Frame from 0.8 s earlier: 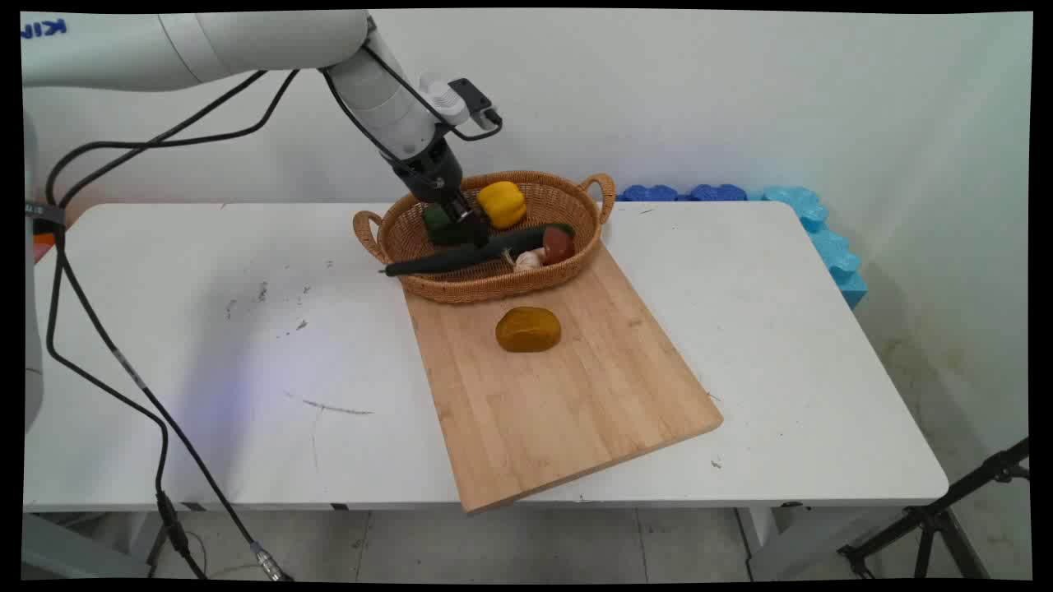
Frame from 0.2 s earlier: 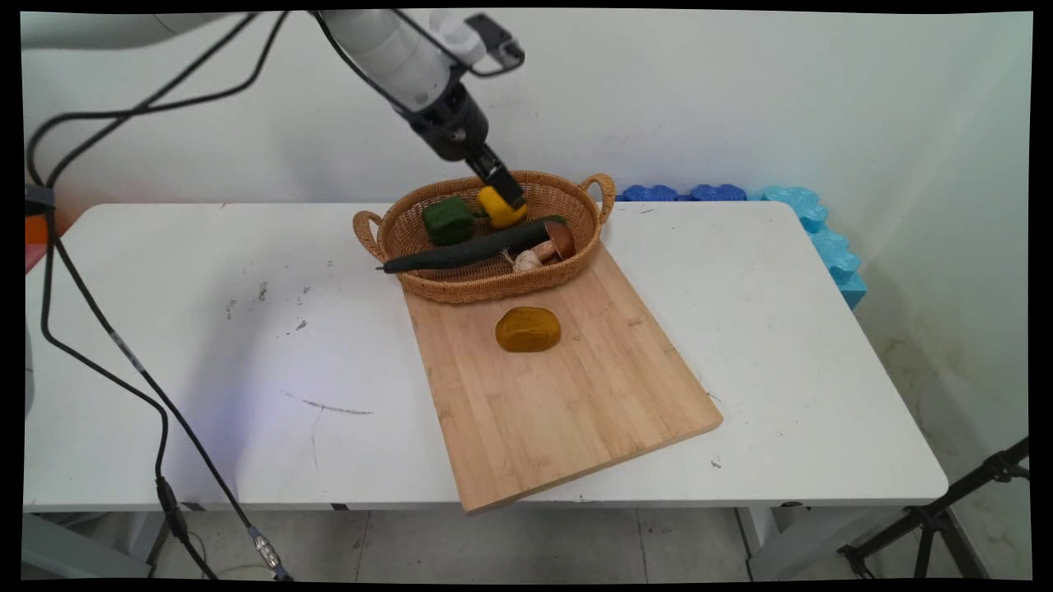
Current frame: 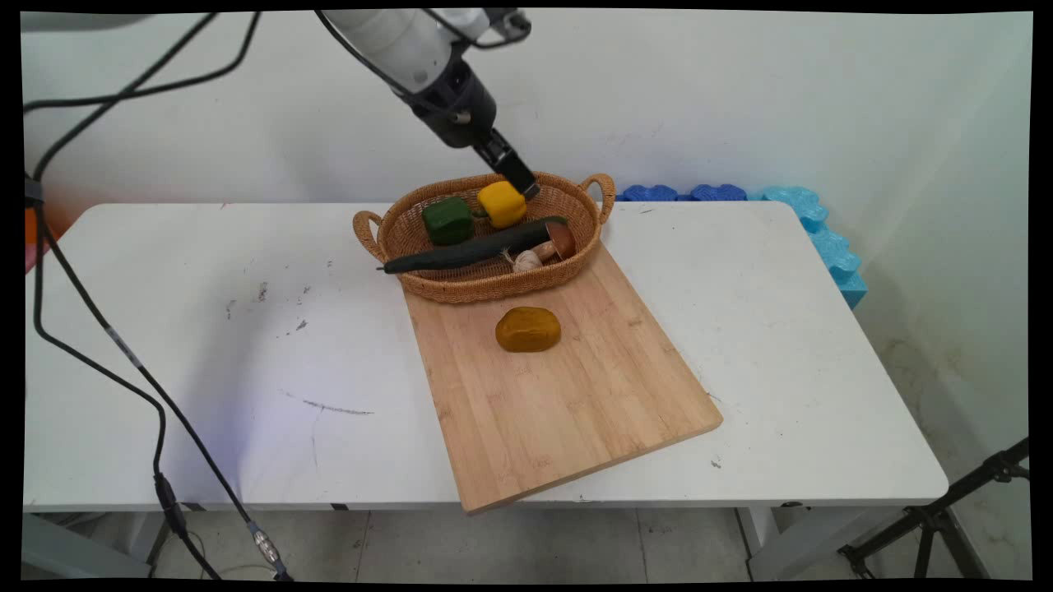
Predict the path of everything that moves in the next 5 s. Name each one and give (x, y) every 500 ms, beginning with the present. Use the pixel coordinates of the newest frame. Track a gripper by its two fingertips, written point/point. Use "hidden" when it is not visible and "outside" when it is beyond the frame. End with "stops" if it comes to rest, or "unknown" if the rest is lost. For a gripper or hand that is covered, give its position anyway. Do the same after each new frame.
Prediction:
yellow-brown potato: (528, 329) (528, 329) (528, 329) (528, 329) (528, 329) (528, 329) (536, 331) (544, 313) (538, 247) (513, 200) (499, 223)
black robot gripper: (533, 196)/(526, 184) (545, 219)/(539, 204) (531, 274)/(523, 254) (523, 320)/(515, 296) (527, 344)/(519, 317) (534, 358)/(526, 330) (541, 353)/(533, 327) (551, 329)/(542, 306) (549, 259)/(540, 240) (526, 208)/(520, 193) (511, 232)/(506, 216)

